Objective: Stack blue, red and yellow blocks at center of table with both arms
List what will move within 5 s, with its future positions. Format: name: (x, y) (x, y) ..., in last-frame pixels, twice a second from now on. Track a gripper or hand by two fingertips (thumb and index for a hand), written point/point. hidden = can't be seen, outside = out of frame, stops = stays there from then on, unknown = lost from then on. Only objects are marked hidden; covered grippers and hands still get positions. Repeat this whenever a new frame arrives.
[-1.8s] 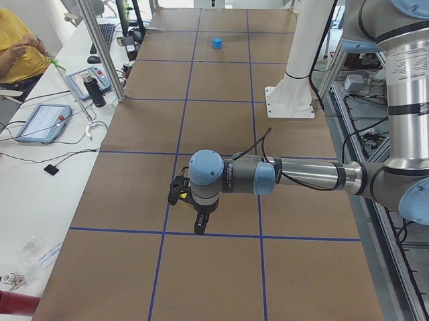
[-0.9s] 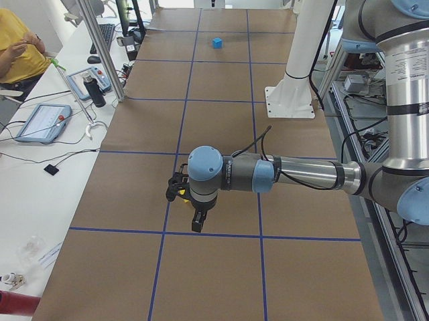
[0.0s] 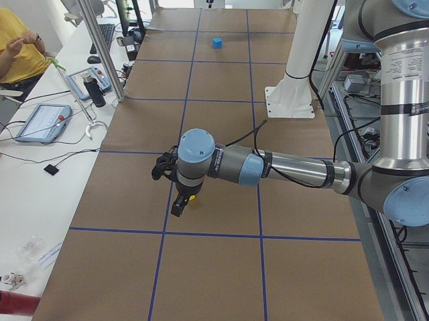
blue block: (217, 43) (217, 43) (217, 43) (217, 43) (217, 43) (216, 44) (210, 47) (203, 65) (197, 81) (203, 93) (205, 98)
robot's left gripper: (180, 213)/(192, 192) (168, 205)/(183, 185) stops
robot's right gripper: (210, 10)/(208, 4) (212, 21)/(208, 17) (219, 33)/(213, 30) (220, 39)/(215, 35) (221, 44)/(216, 39) (221, 46)/(217, 42) (213, 49)/(210, 46) (201, 63)/(200, 60) (198, 86)/(198, 82) (205, 99)/(205, 94) (207, 102)/(207, 96)

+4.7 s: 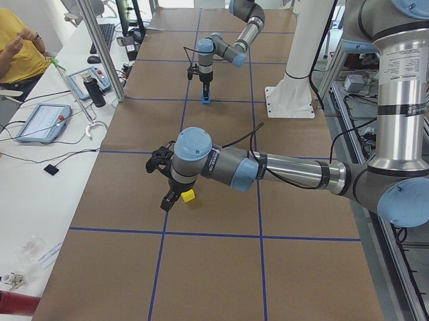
red block: hidden hidden hidden (202, 162) (202, 162) (202, 162) (202, 162) (202, 162) (202, 162) (203, 160) (205, 154)
robot's left gripper: (168, 207)/(183, 187) (168, 207)/(183, 187) (166, 204)/(182, 185) (164, 184)/(182, 168) (171, 175)/(188, 162) (180, 169)/(189, 153) (194, 167)/(197, 151) (203, 167)/(203, 152) (202, 169)/(202, 155) (202, 169)/(203, 158) (204, 151)/(206, 143)
robot's right gripper: (207, 101)/(207, 96) (206, 102)/(207, 96) (194, 89)/(196, 81) (177, 56)/(177, 50) (179, 23)/(176, 18) (189, 9)/(184, 5) (198, 4)/outside stops

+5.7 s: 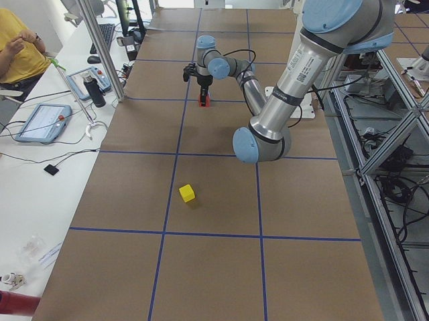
red block: (204, 101) (203, 87) (204, 88) (205, 90) stops
hand on the left: (19, 36)/(23, 39) (18, 37)/(22, 38) (17, 36)/(21, 37) (15, 36)/(19, 36) (14, 36)/(18, 36) (14, 36)/(18, 37) (14, 36)/(18, 37) (14, 37)/(18, 38) (12, 36)/(16, 37) (10, 35)/(14, 36) (8, 36)/(11, 37)
robot's left gripper: (203, 103)/(205, 97) (202, 92)/(203, 87) (203, 95)/(204, 90) (205, 96)/(206, 91) (205, 96)/(207, 91) (205, 97)/(206, 91) (205, 97)/(206, 91) (205, 97)/(206, 91) (202, 95)/(204, 86) (193, 105)/(198, 95) (177, 145)/(190, 136)

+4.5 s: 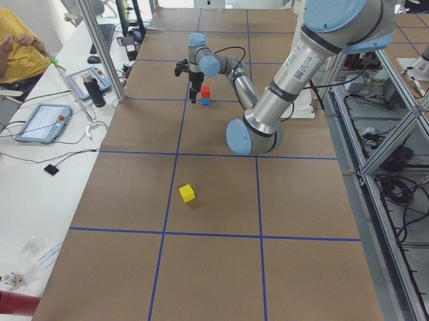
yellow block: (187, 193) (187, 193) (187, 193) (187, 193) (187, 193) (187, 193) (188, 192) (187, 163) (188, 133) (198, 97) (204, 88)
robot's left gripper: (194, 103)/(199, 92) (178, 141)/(191, 131) (175, 182)/(193, 173) (175, 198)/(192, 189) (176, 197)/(193, 187) (181, 200)/(197, 190) (184, 199)/(195, 192) (188, 175)/(197, 168) (187, 139)/(191, 131) (201, 103)/(203, 96) (211, 86)/(211, 80)

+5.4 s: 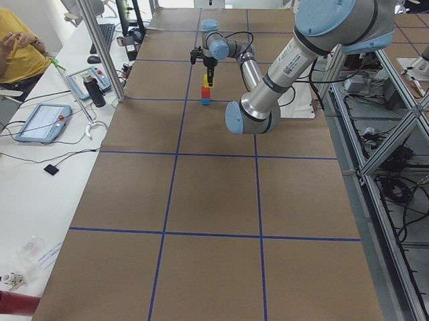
robot's left gripper: (211, 87)/(211, 81) (209, 89)/(210, 83) (209, 89)/(209, 83) (208, 89)/(208, 82) (207, 89)/(208, 83) (205, 84)/(206, 74) (199, 86)/(203, 75) (182, 125)/(192, 113) (179, 188)/(191, 170) (193, 221)/(203, 199) (194, 224)/(203, 202)

